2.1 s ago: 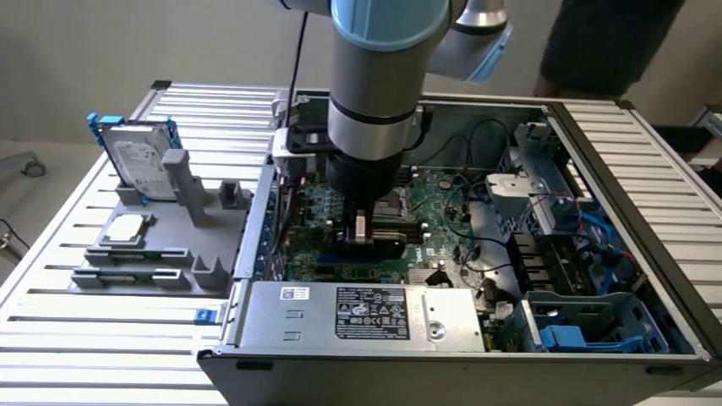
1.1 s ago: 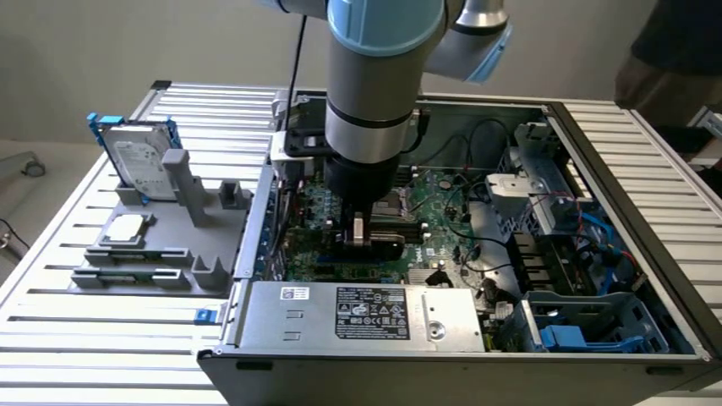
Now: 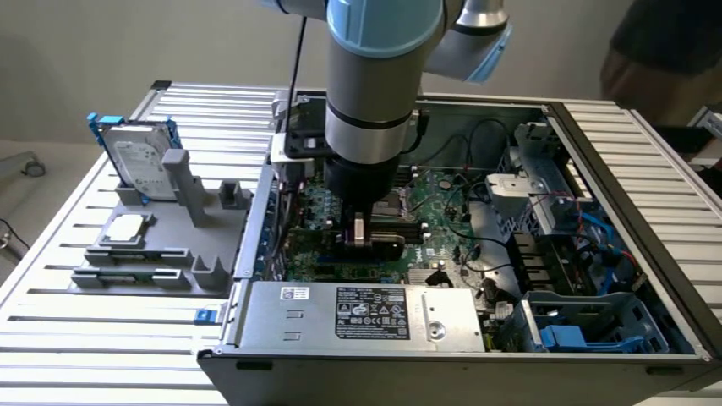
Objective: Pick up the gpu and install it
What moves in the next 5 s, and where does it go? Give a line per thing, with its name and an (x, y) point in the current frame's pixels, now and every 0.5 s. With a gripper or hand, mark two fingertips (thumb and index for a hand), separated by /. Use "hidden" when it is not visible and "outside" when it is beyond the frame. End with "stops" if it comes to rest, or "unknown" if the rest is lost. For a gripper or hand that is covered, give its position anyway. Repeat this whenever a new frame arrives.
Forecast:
gripper: (349, 239)/(350, 249) (349, 240)/(350, 250) (349, 240)/(351, 250) (349, 238)/(351, 251) (349, 231)/(351, 257) (349, 226)/(351, 251) (349, 218)/(352, 243) (350, 215)/(352, 238) (351, 220)/(352, 231) (351, 225)/(351, 225) (347, 223)/(347, 224)

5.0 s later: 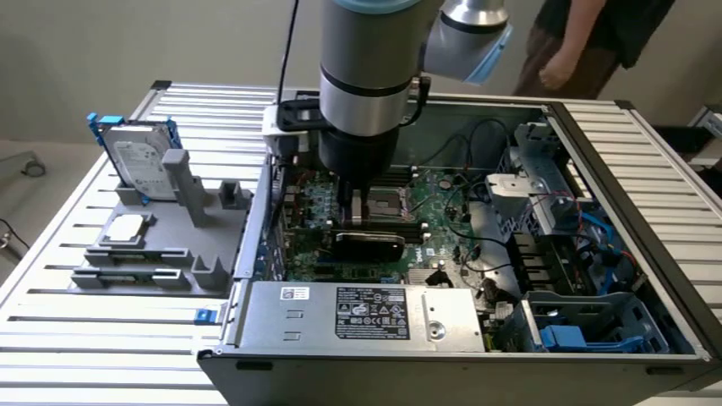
hand on the left: (541, 76)/(546, 85) (581, 76)/(577, 81) outside outside outside outside outside outside outside outside outside
hand on the right: outside (637, 62)/(639, 70) (627, 59)/(628, 67) (609, 53)/(610, 61) (538, 80)/(544, 89) (426, 88)/(434, 97) (287, 81)/(296, 90) (189, 93)/(201, 102) (102, 111)/(114, 120) outside outside

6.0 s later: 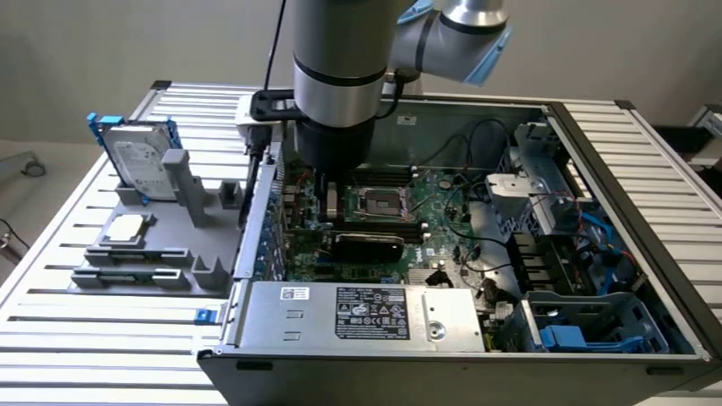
gripper: (326, 218)/(326, 218) (318, 218)/(318, 218) (313, 220)/(313, 221) (308, 223)/(308, 223) (303, 225)/(303, 225) (300, 227)/(300, 227) (299, 225)/(299, 225) (296, 225)/(296, 225) (293, 226)/(293, 227) stops

